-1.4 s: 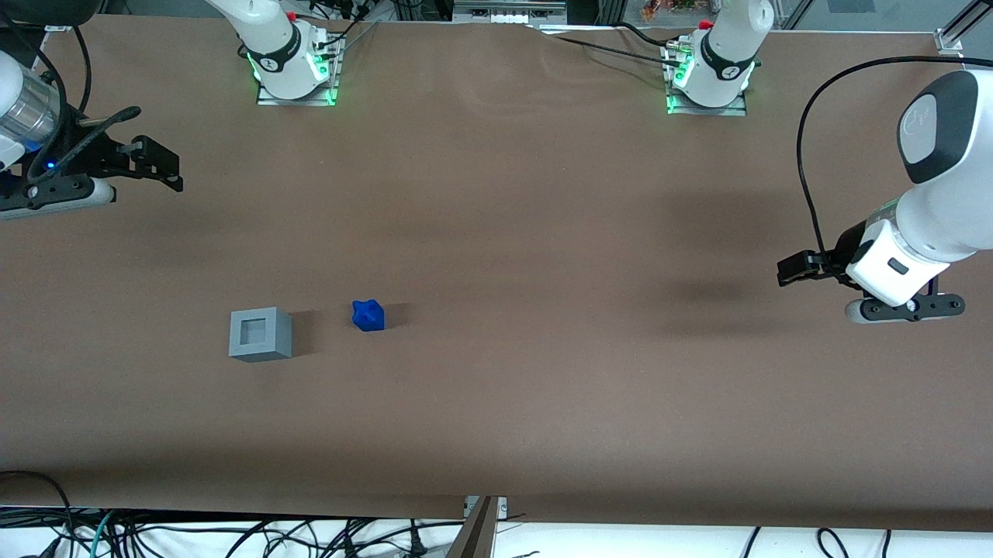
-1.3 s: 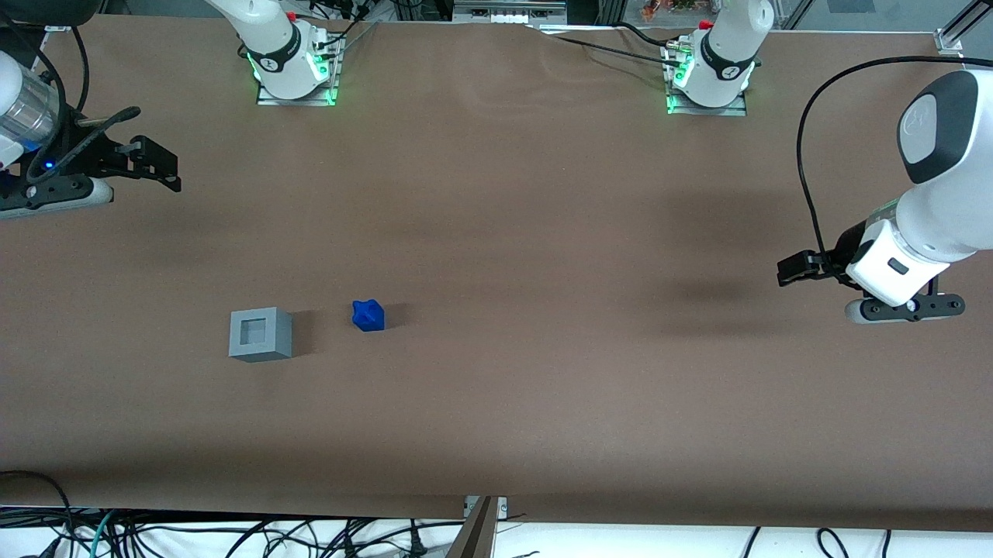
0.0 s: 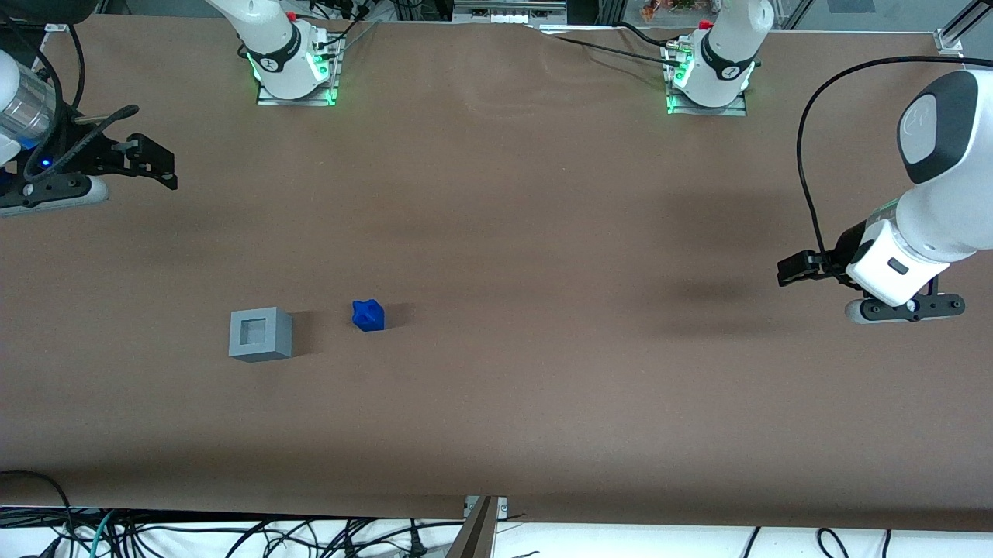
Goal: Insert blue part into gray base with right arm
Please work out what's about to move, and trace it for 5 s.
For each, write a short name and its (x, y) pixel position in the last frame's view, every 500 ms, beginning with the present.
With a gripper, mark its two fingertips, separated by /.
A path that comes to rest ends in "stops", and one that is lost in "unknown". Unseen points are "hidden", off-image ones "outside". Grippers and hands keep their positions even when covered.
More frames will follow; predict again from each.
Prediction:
blue part: (368, 315) (368, 315) (368, 315) (368, 315) (368, 315) (368, 315) (368, 315) (368, 315) (362, 318) (294, 324) (244, 330)
gripper: (111, 195)/(173, 186) (111, 195)/(173, 185) (112, 194)/(174, 184) (143, 210)/(200, 202) (262, 265)/(311, 263) (329, 297)/(372, 299) (341, 308)/(382, 310) (349, 316)/(385, 317) (349, 320)/(371, 320) (280, 328)/(305, 326) (227, 337)/(252, 332)

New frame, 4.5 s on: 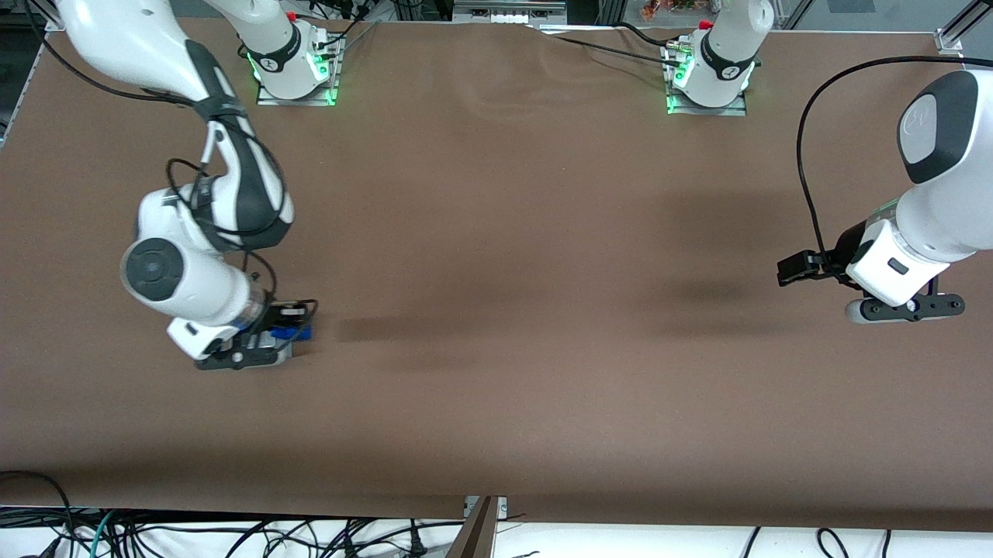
blue part: (290, 324) (242, 330) stops
gripper: (275, 329)/(301, 326) (227, 337)/(252, 332) (223, 333)/(247, 328) (225, 330)/(249, 325) (227, 330)/(251, 325) (230, 329)/(254, 325) (229, 330)/(253, 327) (230, 334)/(254, 331) (230, 338)/(254, 335) (215, 340)/(260, 337) (164, 294)/(217, 289)

